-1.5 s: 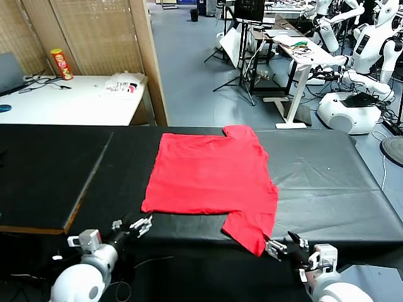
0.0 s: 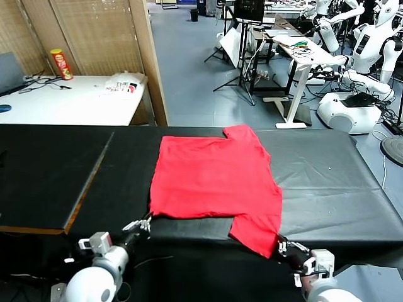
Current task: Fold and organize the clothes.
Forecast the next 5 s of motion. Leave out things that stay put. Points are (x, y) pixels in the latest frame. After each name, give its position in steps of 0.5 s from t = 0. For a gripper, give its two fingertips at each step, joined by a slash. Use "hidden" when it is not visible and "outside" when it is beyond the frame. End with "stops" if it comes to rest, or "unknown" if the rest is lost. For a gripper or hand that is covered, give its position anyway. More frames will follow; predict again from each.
red T-shirt: (221, 181) (220, 175) (218, 169) (218, 166) (217, 165) (217, 165) (215, 172) (214, 181) (212, 189) stops
robot's left gripper: (154, 213)/(156, 213) (150, 193)/(152, 193) (151, 183)/(153, 183) (146, 178)/(156, 177) (144, 188)/(165, 188) (152, 189)/(159, 189) (146, 199)/(148, 199) (139, 217)/(142, 218) (121, 218)/(146, 222) (130, 171)/(154, 174) (141, 151)/(161, 152)
robot's right gripper: (280, 215)/(278, 215) (279, 179)/(277, 179) (272, 165)/(270, 165) (274, 169)/(262, 171) (282, 189)/(262, 192) (274, 191)/(273, 191) (278, 207)/(276, 207) (276, 228)/(269, 230) (291, 207)/(265, 211) (283, 155)/(260, 157) (266, 147)/(247, 148)

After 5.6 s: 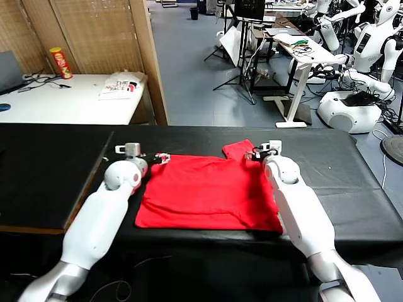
red T-shirt: (212, 191) (212, 191) (212, 191) (210, 190) (208, 195) (208, 199) (209, 203) stops
robot's left gripper: (153, 154)/(172, 153) (160, 157)/(169, 156) (162, 158)/(164, 158) (157, 152)/(159, 152) (150, 161)/(152, 161) (149, 180)/(151, 180) (149, 195)/(153, 195) (140, 190)/(163, 195) (146, 184)/(167, 186) (154, 183)/(160, 183) (148, 178)/(156, 178)
robot's right gripper: (266, 151)/(247, 151) (262, 153)/(247, 153) (254, 148)/(253, 148) (260, 145)/(258, 145) (266, 161)/(264, 161) (270, 188)/(268, 188) (269, 198)/(266, 199) (293, 177)/(270, 179) (285, 181)/(263, 180) (272, 183)/(269, 182) (274, 183)/(264, 183)

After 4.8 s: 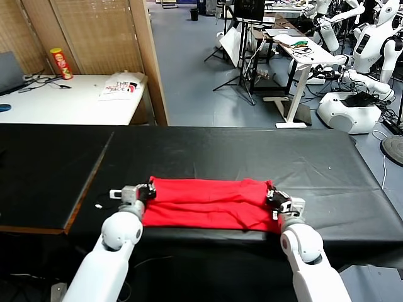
red T-shirt: (209, 204) (207, 204) (208, 204) (208, 204) (191, 202) (169, 199) (172, 197) (185, 198) stops
robot's left gripper: (153, 180)/(155, 180) (132, 177)/(153, 177) (137, 187)/(158, 183) (136, 200)/(156, 197) (145, 198)/(147, 197) (105, 184)/(107, 185) (146, 182)/(149, 183) (191, 185)/(193, 185) (198, 187)/(200, 187) (196, 186)/(213, 182) (151, 185)/(175, 183)
robot's right gripper: (268, 184)/(266, 183) (285, 180)/(263, 180) (286, 178)/(262, 178) (285, 177)/(261, 178) (284, 176)/(260, 177) (281, 176)/(257, 177) (284, 180)/(260, 180) (286, 182)/(261, 182) (281, 182)/(257, 183) (260, 183)/(238, 186) (221, 184)/(200, 192)

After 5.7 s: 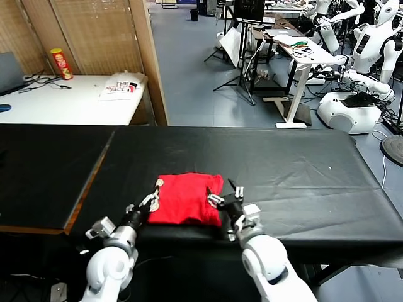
red T-shirt: (187, 199) (187, 199) (181, 197) (146, 189) (106, 181) (132, 190) (157, 198) (157, 198) (164, 194) (175, 191) (178, 190)
robot's left gripper: (141, 196)/(159, 187) (152, 202)/(166, 191) (158, 198)/(160, 196) (119, 183)/(121, 182) (84, 163)/(87, 163) (148, 178)/(151, 179) (182, 186)/(203, 192) (159, 180)/(186, 186) (138, 186)/(165, 190) (132, 190)/(159, 194) (128, 210)/(155, 213)
robot's right gripper: (229, 178)/(206, 184) (241, 172)/(218, 177) (244, 172)/(220, 176) (250, 174)/(226, 178) (249, 177)/(225, 180) (254, 181)/(230, 184) (238, 192)/(216, 196) (207, 197)/(187, 198) (191, 184)/(188, 184) (232, 172)/(218, 181) (267, 201)/(241, 208)

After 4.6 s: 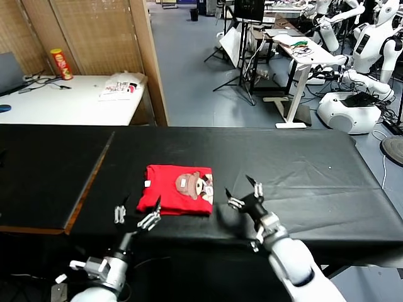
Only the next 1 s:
robot's left gripper: (134, 192)/(161, 196) (125, 217)/(152, 219) (107, 242)/(136, 244)
robot's right gripper: (241, 174)/(222, 185) (272, 209)/(245, 215) (289, 243)/(260, 245)

